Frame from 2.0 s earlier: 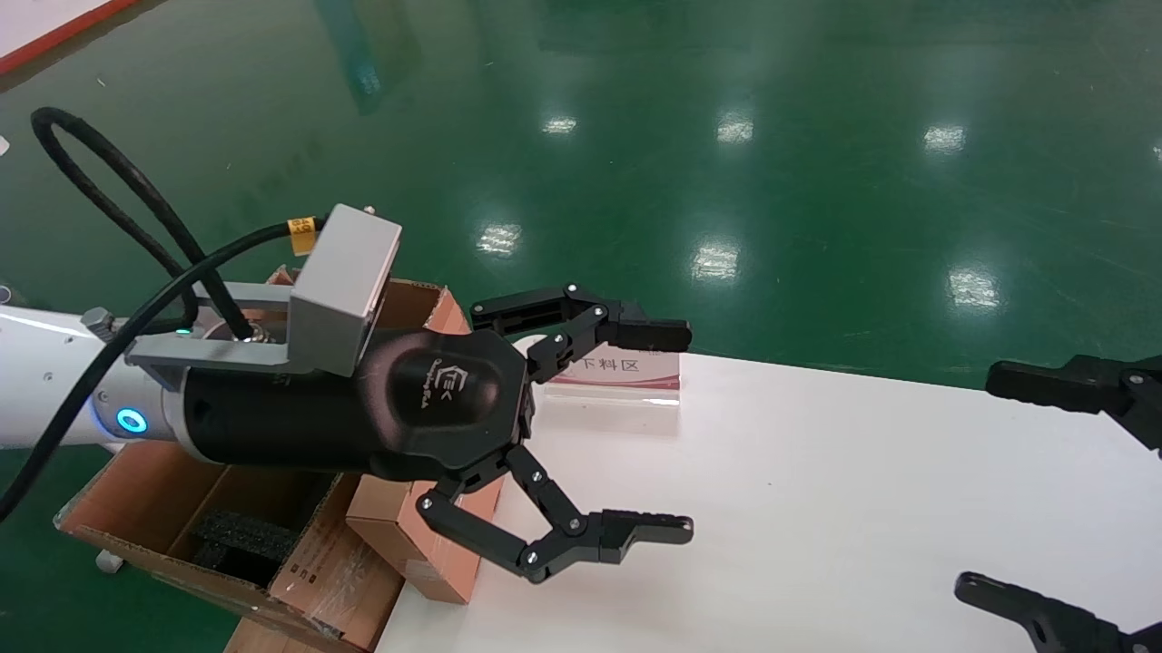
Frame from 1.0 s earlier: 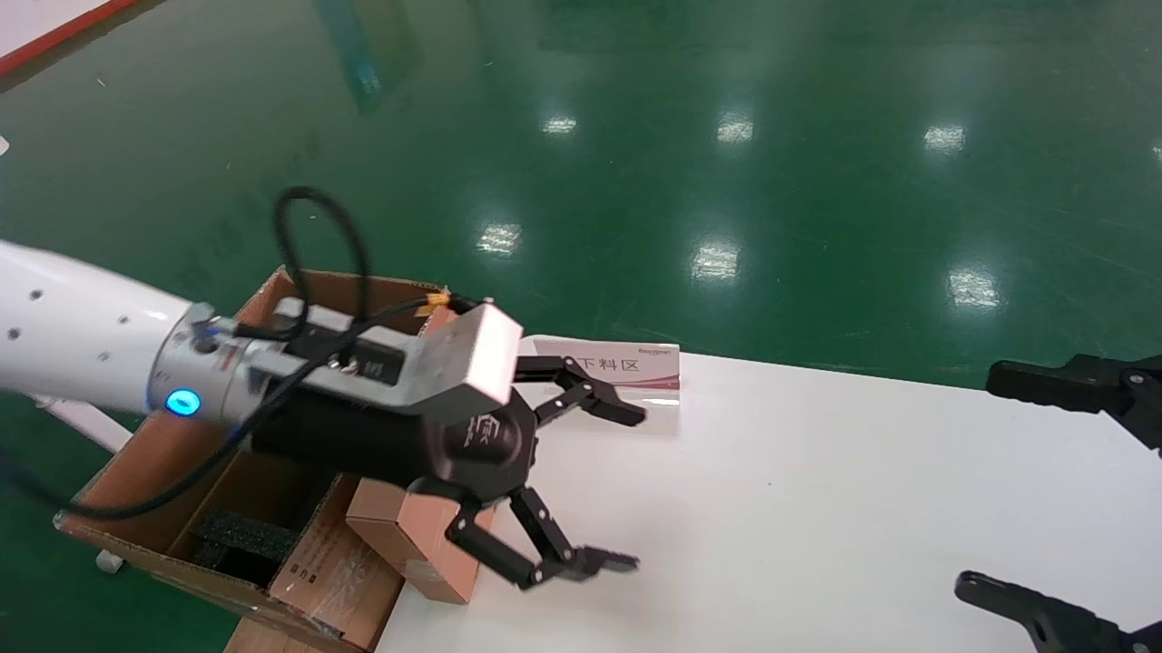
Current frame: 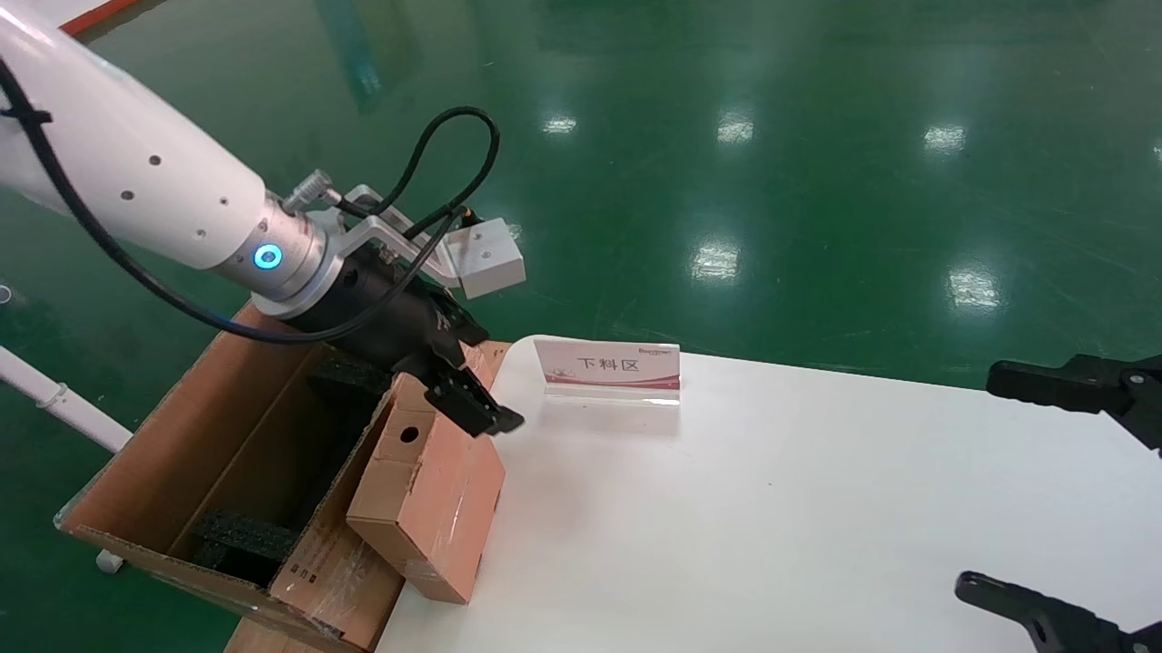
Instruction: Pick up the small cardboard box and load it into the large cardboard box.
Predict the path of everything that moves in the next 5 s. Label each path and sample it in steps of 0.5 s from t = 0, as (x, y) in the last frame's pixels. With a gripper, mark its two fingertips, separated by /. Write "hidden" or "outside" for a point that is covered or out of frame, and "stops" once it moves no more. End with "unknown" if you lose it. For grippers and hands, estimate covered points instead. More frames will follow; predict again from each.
small cardboard box: (429, 481) (429, 481) (429, 481) (429, 481) (429, 481) (429, 481) (429, 481) (431, 482) (438, 478) (438, 477) (431, 317)
robot's left gripper: (531, 409)/(509, 337) (494, 408)/(467, 342) (467, 428)/(437, 364) (448, 440)/(416, 379) (448, 474)/(414, 413) (445, 496)/(412, 435) (445, 497)/(412, 436) (444, 493)/(416, 441) (439, 482)/(424, 455) (442, 465)/(435, 451) (440, 328)/(431, 316)
robot's right gripper: outside/(1154, 439) outside/(1154, 439) outside/(1154, 439) outside/(1154, 439) outside/(1154, 439) outside/(1154, 439) outside/(1155, 439) outside/(1143, 444) (1107, 611)/(1112, 466) (1106, 608)/(1111, 467) outside/(1138, 447)

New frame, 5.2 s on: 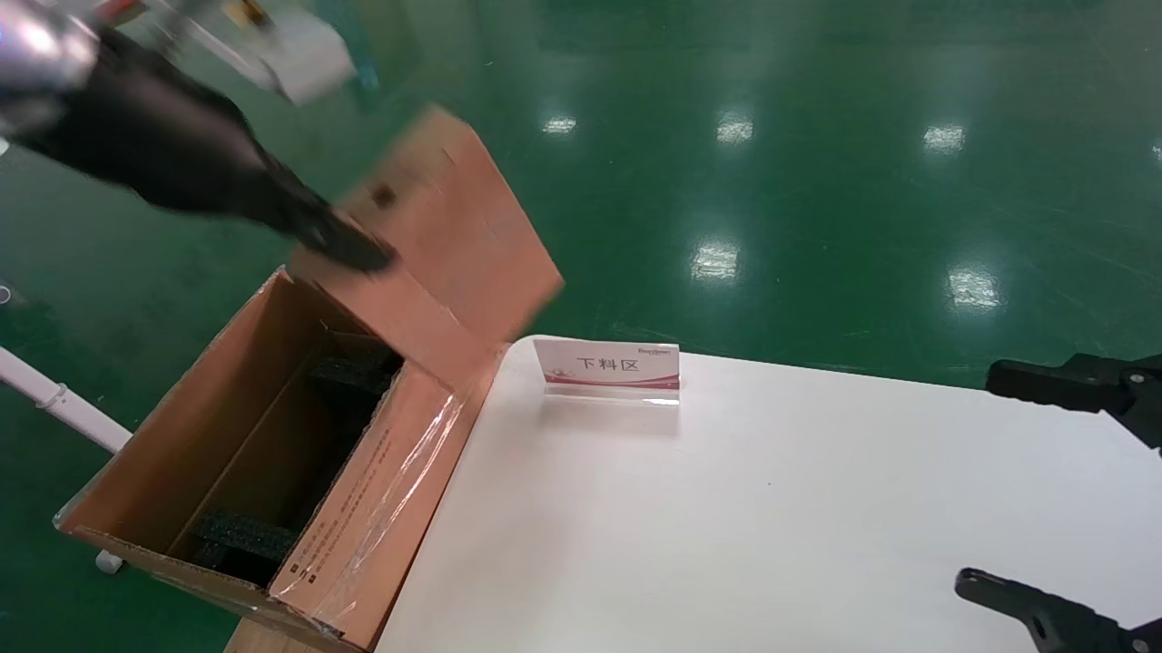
small cardboard box: (429, 250) (260, 267) (213, 334) (218, 378) (217, 405) (214, 415) (221, 413) (231, 410) (239, 408) (243, 406) (231, 416)
robot's left gripper: (400, 259)/(391, 249) (257, 238)/(247, 229) (212, 308)/(205, 303) (222, 347)/(215, 343) (218, 369)/(211, 366) (208, 379)/(202, 376) (217, 376)/(211, 373) (230, 370)/(223, 368) (237, 371)/(230, 368) (243, 375)/(236, 372) (232, 387)/(225, 384)

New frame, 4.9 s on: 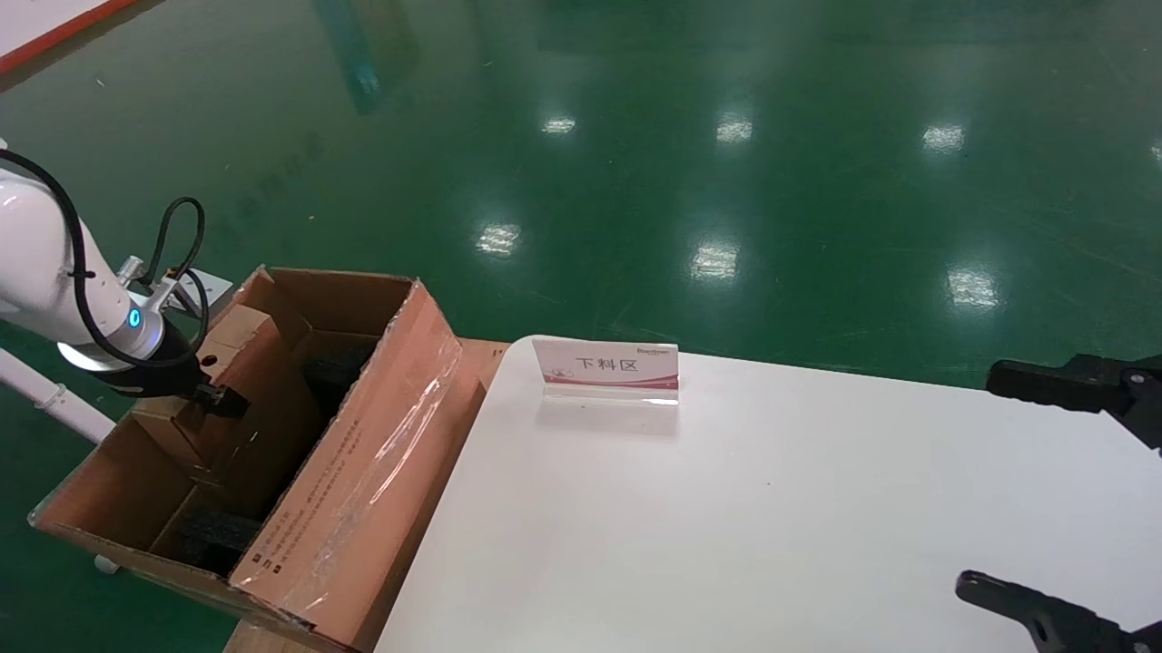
small cardboard box: (231, 415) (236, 417) (269, 450) (309, 488) stops
robot's left gripper: (233, 386)/(226, 383) (233, 388)/(221, 383) (245, 390)/(212, 377) (292, 363)/(242, 339) (381, 306)/(332, 272) (433, 284)/(386, 247) (515, 321)/(477, 268) (603, 380)/(576, 300) (667, 441)/(652, 325) (673, 489)/(667, 327) (665, 495)/(660, 325)

